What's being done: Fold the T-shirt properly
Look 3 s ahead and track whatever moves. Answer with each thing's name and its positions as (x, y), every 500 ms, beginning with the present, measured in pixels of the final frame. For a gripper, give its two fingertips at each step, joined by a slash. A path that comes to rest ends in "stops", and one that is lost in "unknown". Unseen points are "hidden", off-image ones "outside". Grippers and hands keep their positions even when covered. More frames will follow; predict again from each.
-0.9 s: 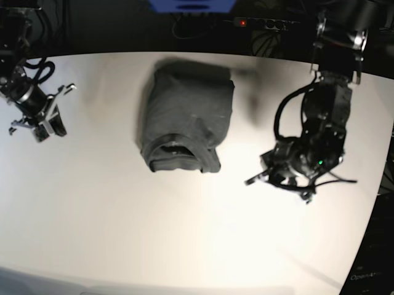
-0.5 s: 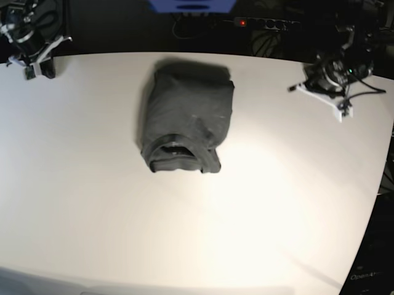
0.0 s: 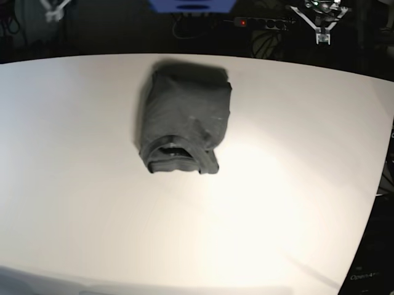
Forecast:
robot's left gripper: (318, 22)/(316, 22) (298, 19)/(297, 19) (301, 34)/(299, 34) (293, 36)/(292, 36) (284, 35)/(282, 34) (276, 33)/(275, 32) (268, 31)/(267, 30)
robot's right gripper: (79, 3)/(79, 3) (112, 8)/(112, 8) (114, 17)/(114, 17) (95, 14)/(94, 13) outside (123, 4)/(119, 4) (121, 6)/(117, 5)

